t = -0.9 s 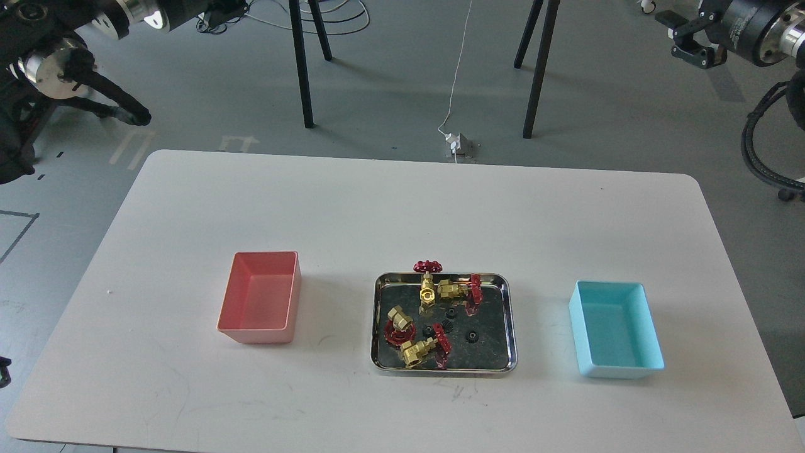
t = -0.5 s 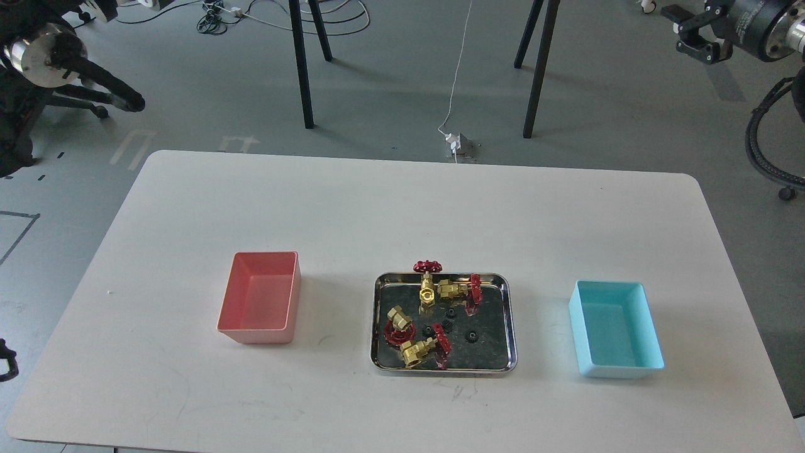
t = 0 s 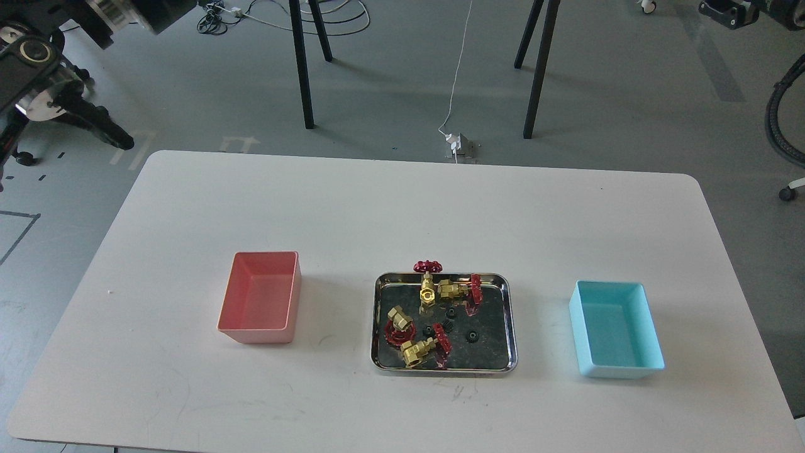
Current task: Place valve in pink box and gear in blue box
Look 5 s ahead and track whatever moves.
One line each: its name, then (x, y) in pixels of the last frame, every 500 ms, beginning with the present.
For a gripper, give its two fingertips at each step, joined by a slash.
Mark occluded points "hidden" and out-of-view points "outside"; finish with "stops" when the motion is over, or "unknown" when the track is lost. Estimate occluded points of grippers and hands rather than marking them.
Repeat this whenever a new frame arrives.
brass valve with red handwheel: (400, 327) (400, 327) (400, 327) (400, 327) (399, 326) (399, 324) (398, 322) (358, 303) (287, 286) (251, 280) (261, 289)
robot's left gripper: outside (359, 169)/(318, 137) (382, 278)/(343, 254) (410, 319)/(371, 300) (420, 323)/(382, 303) (426, 327)/(391, 307) (411, 320)/(408, 318) (382, 248)/(379, 246) (273, 235)/(269, 233) (273, 281)/(240, 266) (270, 248)/(225, 232)

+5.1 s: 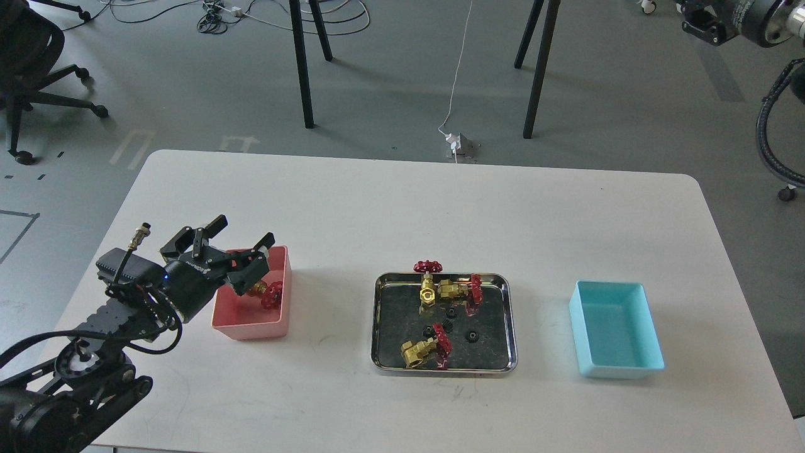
small black gear: (472, 336) (472, 336) (472, 336) (472, 336) (472, 336) (472, 339) (472, 346) (533, 339) (609, 323) (616, 321) (615, 318)
robot's left gripper: (261, 233)/(216, 218) outside outside outside outside outside outside outside outside outside outside
robot's right gripper: outside (506, 239)/(545, 227) (486, 338)/(513, 306) (461, 352)/(479, 321) (456, 352)/(471, 325) (463, 347)/(474, 326) (473, 343)/(475, 339) (515, 307)/(516, 304) (614, 322)/(619, 318) (586, 295)/(625, 279) outside/(637, 20)

